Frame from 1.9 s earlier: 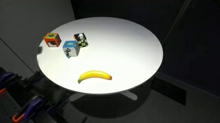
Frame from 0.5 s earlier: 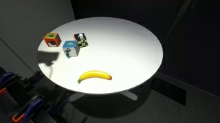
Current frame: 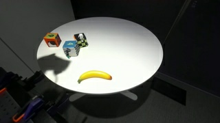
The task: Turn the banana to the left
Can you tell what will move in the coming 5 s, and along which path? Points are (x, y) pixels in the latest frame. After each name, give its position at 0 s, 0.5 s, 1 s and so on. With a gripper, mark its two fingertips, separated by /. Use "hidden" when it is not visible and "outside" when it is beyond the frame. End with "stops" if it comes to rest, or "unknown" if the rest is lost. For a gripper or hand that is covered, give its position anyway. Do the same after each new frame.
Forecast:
gripper: outside (22, 4)/outside (46, 21)/(53, 9) (51, 36)/(58, 22) (53, 35)/(59, 22) (58, 49)/(66, 34) (79, 56)/(84, 41) (88, 66)/(93, 51) (95, 71)/(99, 58) (94, 72)/(97, 61) (94, 75)/(97, 63)

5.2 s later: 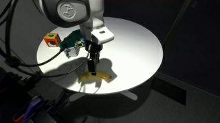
yellow banana: (95, 75) (95, 75) (95, 75) (95, 75) (95, 76) (96, 74) (96, 70) (94, 68) (93, 66) (92, 63) (89, 61)
gripper: (94, 75)/(97, 63) (94, 76)/(97, 65) (95, 78)/(97, 67) (94, 80)/(96, 69) (95, 78)/(96, 73) (98, 76)/(97, 71) (97, 71)/(95, 67) (98, 68)/(95, 65) (96, 65)/(91, 63) (93, 62)/(88, 61) (91, 59)/(85, 58)

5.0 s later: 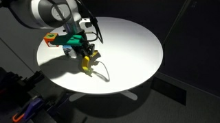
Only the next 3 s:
gripper: (91, 59)/(85, 58) (87, 57)/(82, 57) (89, 56)/(78, 56) (92, 59)/(81, 56) (86, 63)/(79, 57) (75, 63)/(69, 55) (62, 60)/(58, 51)

